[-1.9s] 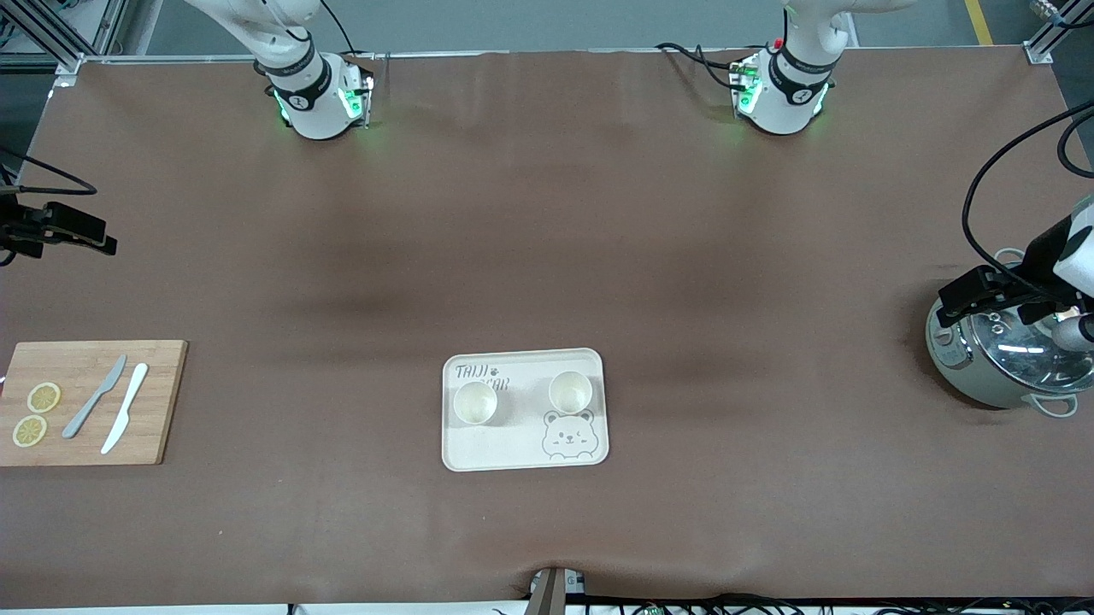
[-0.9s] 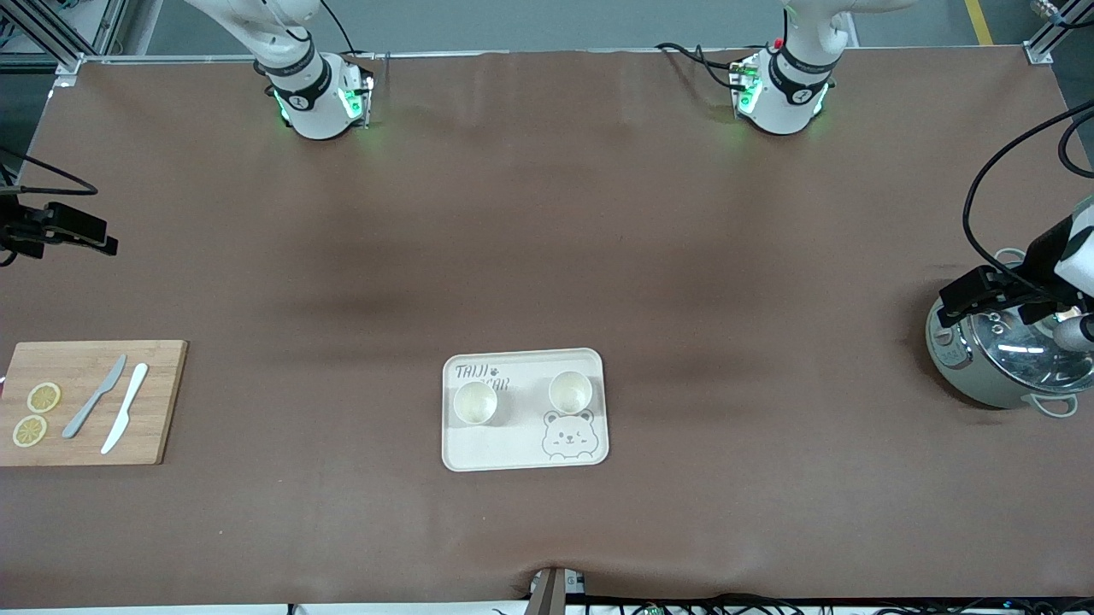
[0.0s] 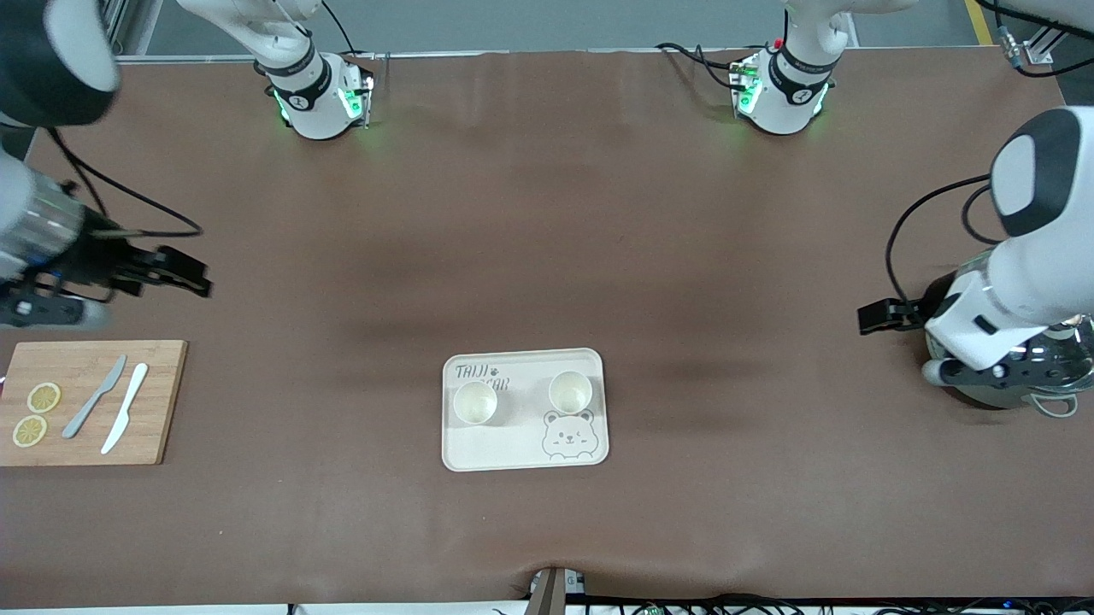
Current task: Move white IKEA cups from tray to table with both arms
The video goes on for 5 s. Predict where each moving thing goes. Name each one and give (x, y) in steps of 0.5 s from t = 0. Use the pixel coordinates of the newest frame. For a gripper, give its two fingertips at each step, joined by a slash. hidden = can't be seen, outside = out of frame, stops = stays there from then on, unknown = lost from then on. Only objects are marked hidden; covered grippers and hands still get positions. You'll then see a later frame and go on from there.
white cup: (475, 403) (475, 403) (475, 403) (475, 403) (475, 403) (475, 403) (475, 403) (474, 402) (468, 401) (460, 399) (453, 398)
white cup: (569, 391) (569, 391) (569, 391) (569, 391) (569, 391) (569, 391) (569, 391) (569, 392) (584, 402) (603, 413) (623, 424)
robot's left gripper: (862, 329)/(926, 329) (783, 357)/(841, 352) (714, 382)/(767, 369) (643, 387)/(692, 372) (598, 390)/(644, 375) (576, 397)/(621, 382) (573, 399)/(616, 384) (577, 399)/(605, 389) (589, 396)/(591, 396) (591, 404)/(592, 404) (626, 418)/(628, 417)
robot's right gripper: (147, 291)/(210, 292) (285, 346)/(341, 351) (356, 374)/(406, 382) (405, 382)/(453, 387) (424, 391)/(470, 394) (430, 398)/(475, 400) (435, 400)/(475, 401) (447, 402)/(466, 402) (454, 402)/(458, 402) (455, 402)/(457, 403) (448, 400)/(449, 400)

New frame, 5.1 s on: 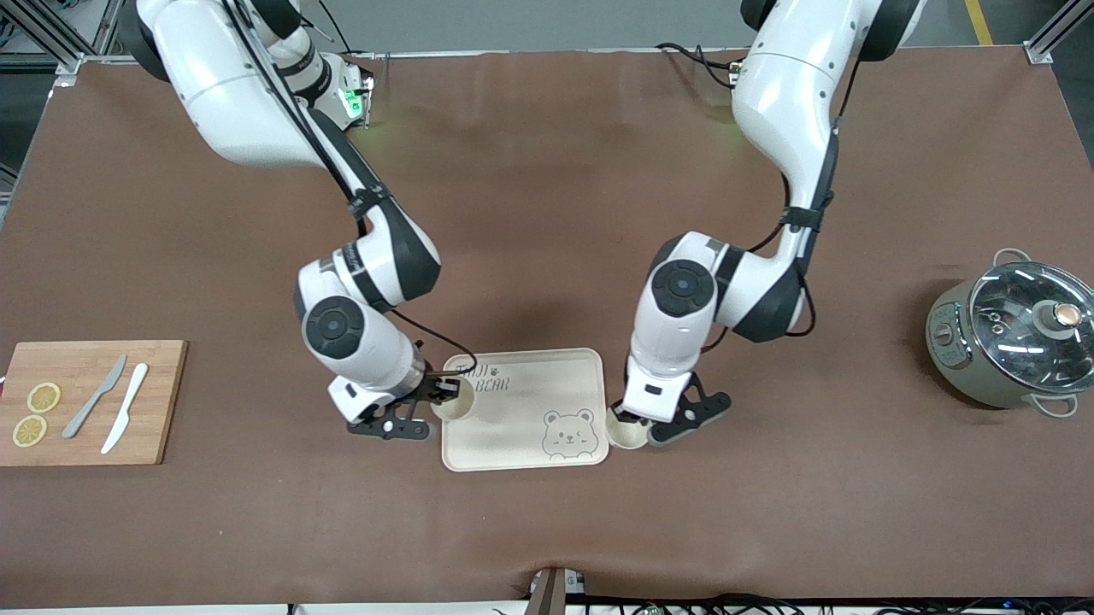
white cup: (451, 398) (374, 407) (297, 417) (284, 418) stops
white cup: (627, 427) (688, 434) (748, 441) (793, 441) (819, 439) (820, 435) stops
robot's left gripper: (642, 421)/(644, 420) (700, 430)/(701, 429) (764, 436)/(766, 435) (816, 438)/(818, 438) (841, 435)/(842, 434) (839, 432)/(840, 432) (834, 434)/(843, 430) (828, 446)/(868, 429) (849, 448)/(901, 436) (876, 418)/(934, 411) (904, 373)/(969, 369)
robot's right gripper: (436, 399)/(438, 399) (350, 412)/(352, 412) (276, 426)/(278, 426) (248, 426)/(250, 425) (261, 433)/(263, 432) (269, 434)/(270, 433) (259, 440)/(279, 429) (241, 448)/(285, 425) (226, 429)/(271, 408) (122, 376)/(185, 361) (9, 262)/(84, 257)

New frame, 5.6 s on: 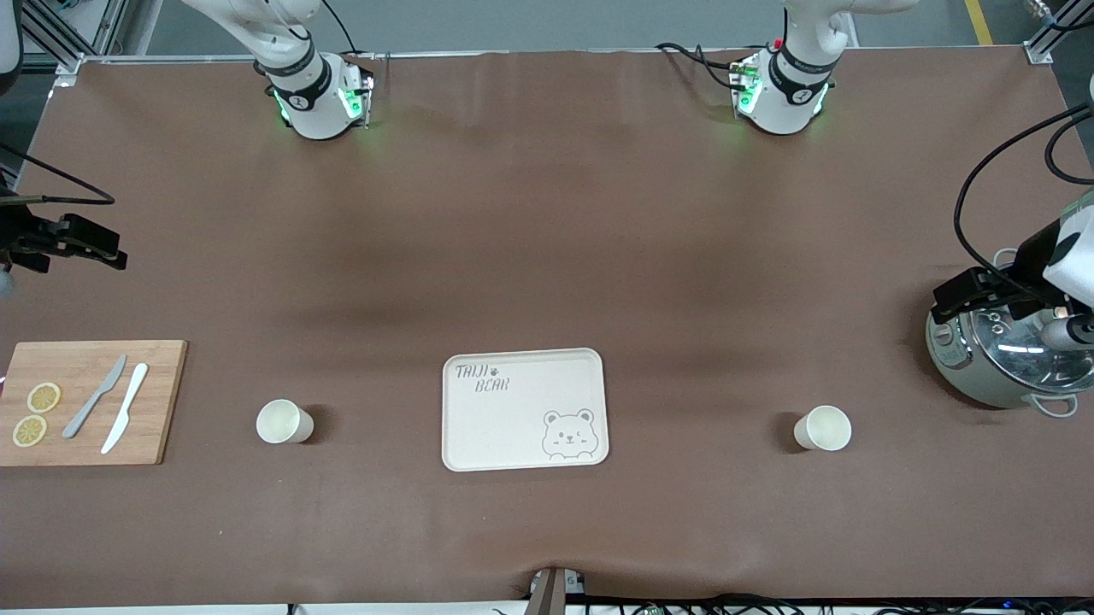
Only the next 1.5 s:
robot's left gripper: (937, 320)/(1008, 315) (952, 299)/(1025, 294) (990, 257)/(1068, 250) (988, 248)/(1066, 242)

